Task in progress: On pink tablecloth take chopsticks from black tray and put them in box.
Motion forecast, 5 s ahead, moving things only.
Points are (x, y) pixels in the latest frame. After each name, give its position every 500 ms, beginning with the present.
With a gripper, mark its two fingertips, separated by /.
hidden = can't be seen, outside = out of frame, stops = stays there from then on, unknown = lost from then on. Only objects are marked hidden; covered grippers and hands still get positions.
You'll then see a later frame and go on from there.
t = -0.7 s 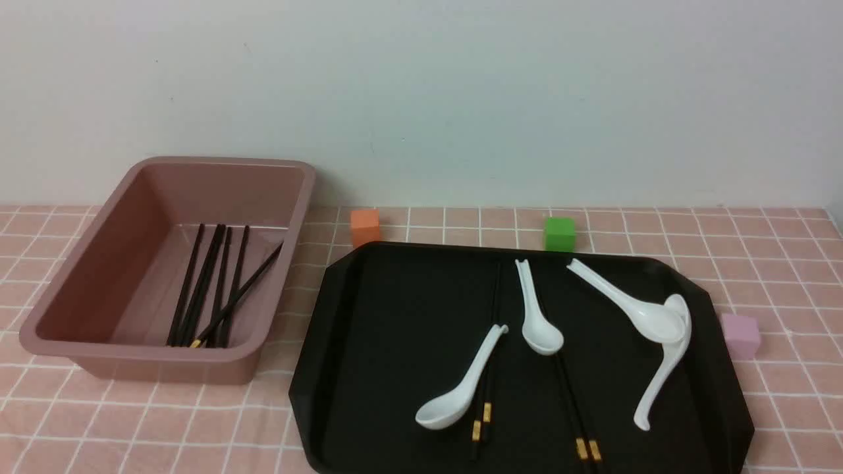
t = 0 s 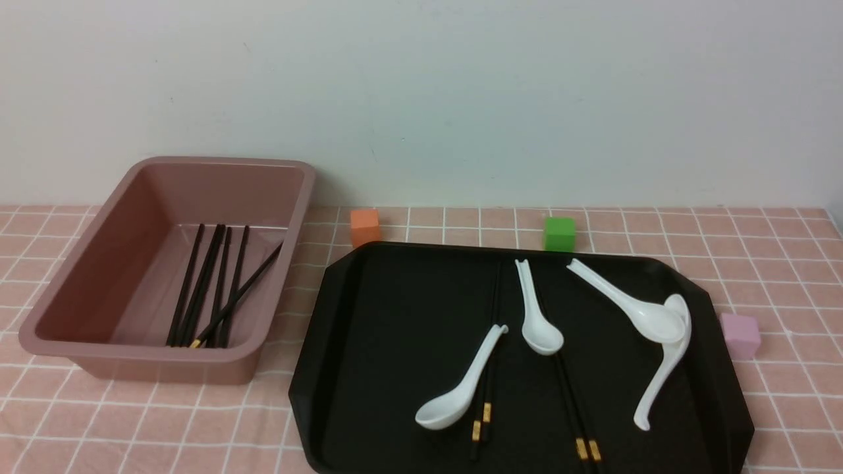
pair of black chopsticks with gold bands: (565, 371) (565, 371) (565, 371) (565, 371) (565, 371) (565, 371) (565, 372) (584, 342) (473, 233) (247, 178) (197, 255)
robot's right gripper: outside outside outside outside (661, 400)/(664, 399) (568, 439)/(611, 434) (576, 442)/(601, 438) (592, 435)/(608, 432) (510, 273)/(528, 270) (223, 213)/(238, 208) (209, 228)/(259, 212)

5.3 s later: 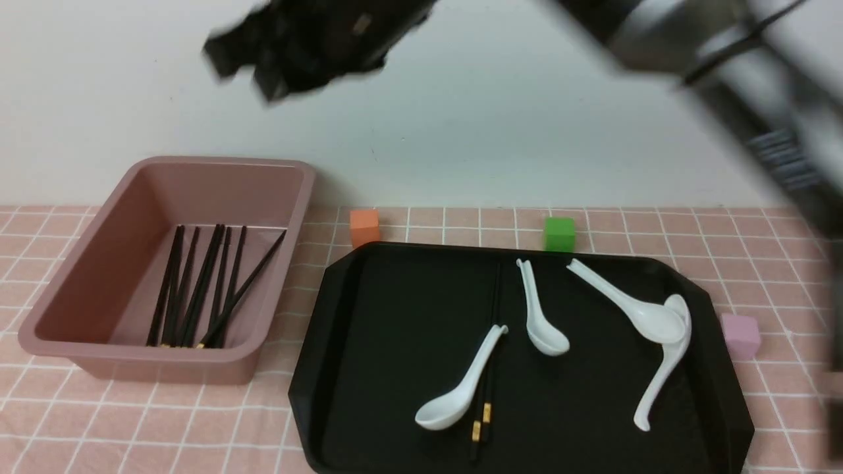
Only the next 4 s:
robot's right gripper: (272, 80)/(304, 71) (565, 220)/(565, 220) (730, 301)/(730, 301) outside outside outside stops

